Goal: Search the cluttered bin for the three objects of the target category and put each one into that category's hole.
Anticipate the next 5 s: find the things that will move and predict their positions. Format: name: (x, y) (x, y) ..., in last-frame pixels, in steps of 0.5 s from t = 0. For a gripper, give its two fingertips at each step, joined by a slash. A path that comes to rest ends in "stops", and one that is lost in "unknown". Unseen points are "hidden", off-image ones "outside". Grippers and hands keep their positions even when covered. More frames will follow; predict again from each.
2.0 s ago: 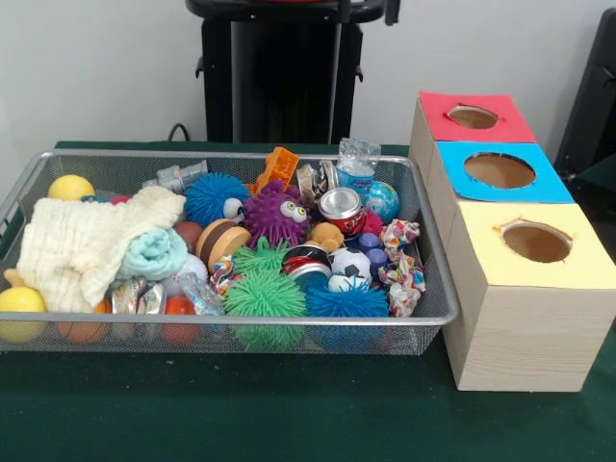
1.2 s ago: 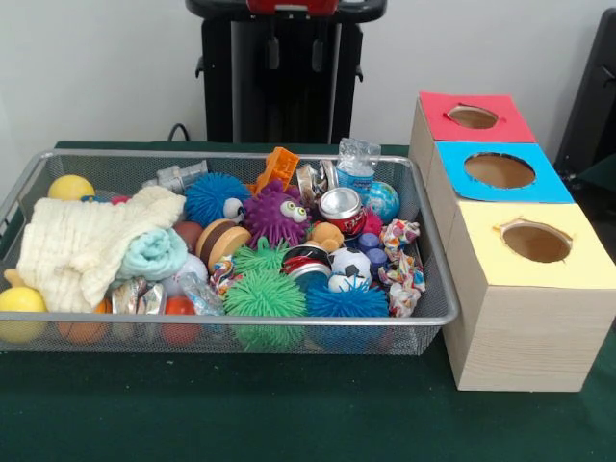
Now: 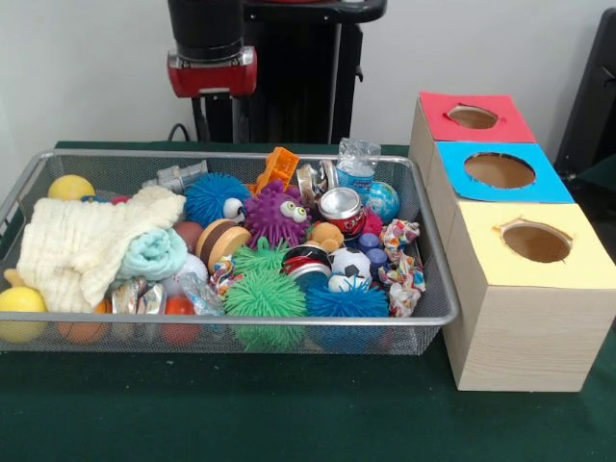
gripper: (237, 140)/(206, 143) (238, 128)/(208, 131) (272, 58)/(243, 60) (295, 27)/(268, 27) (272, 20)/(244, 14) (251, 16)/(223, 8) (257, 23)/(229, 17) (293, 46)/(268, 46) (299, 72)/(274, 75) (287, 101)/(261, 104) (268, 136)/(242, 142)

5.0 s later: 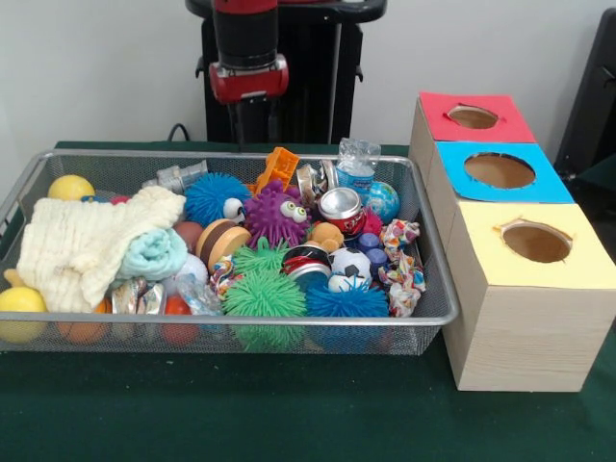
gripper: (267, 138)/(240, 144) (253, 162)/(226, 168) (238, 169)/(212, 177) (233, 173)/(207, 182) (220, 157)/(194, 166) (204, 132)/(177, 140) (186, 108)/(157, 114) (179, 123)/(148, 130) (160, 133)/(127, 139) (160, 190)/(125, 200) (154, 237)/(119, 252)

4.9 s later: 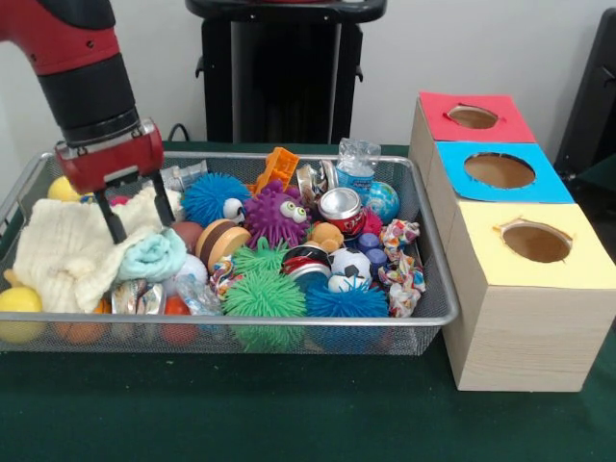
cream cloth: (90, 247) (80, 250) (78, 251) (80, 251) (78, 250) (86, 214) (157, 159) (244, 135) (286, 137) (276, 139) (275, 159)
mint green cloth: (151, 256) (143, 259) (142, 262) (142, 260) (141, 256) (149, 211) (213, 159) (301, 133) (342, 138) (328, 142) (340, 164)
gripper: (158, 230)/(124, 244) (133, 256)/(100, 271) (129, 271)/(97, 286) (117, 282)/(116, 283) (112, 271)/(110, 272) (126, 182)/(125, 183) (190, 121)/(189, 121) (289, 91)/(288, 91) (333, 96)/(332, 96) (310, 101)/(309, 101) (309, 102)/(306, 103)

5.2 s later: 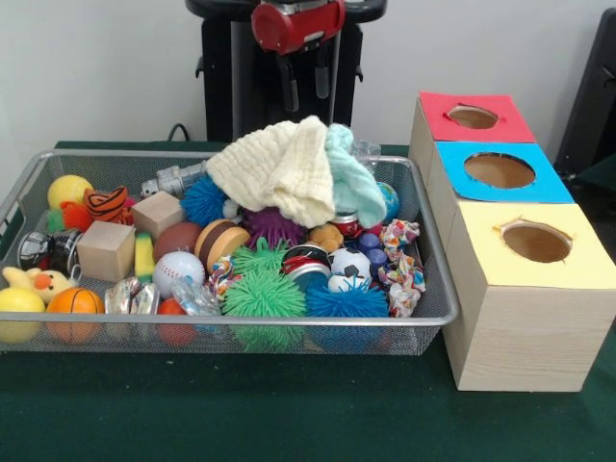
gripper: (319, 97)/(297, 107) (319, 98)/(297, 108) (299, 114)/(276, 124) (256, 124)/(230, 134) (203, 134)/(174, 143) (180, 162)/(151, 171) (138, 180)/(107, 189) (108, 193)/(75, 202) (105, 204)/(72, 214) (121, 212)/(90, 223) (130, 217)/(101, 230)

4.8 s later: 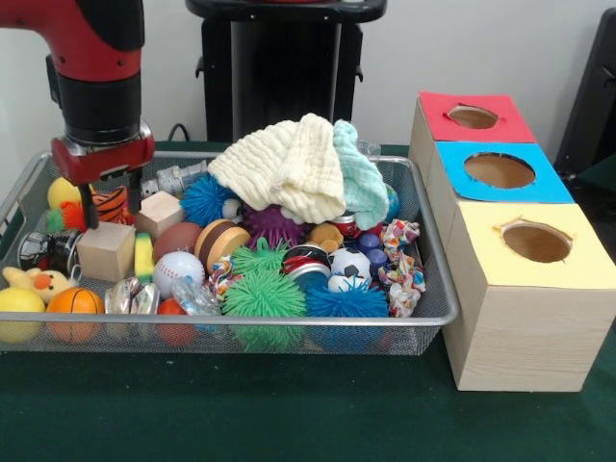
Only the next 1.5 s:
gripper: (125, 216)/(95, 228) (141, 222)/(114, 236) (142, 230)/(115, 245) (119, 242)/(89, 257)

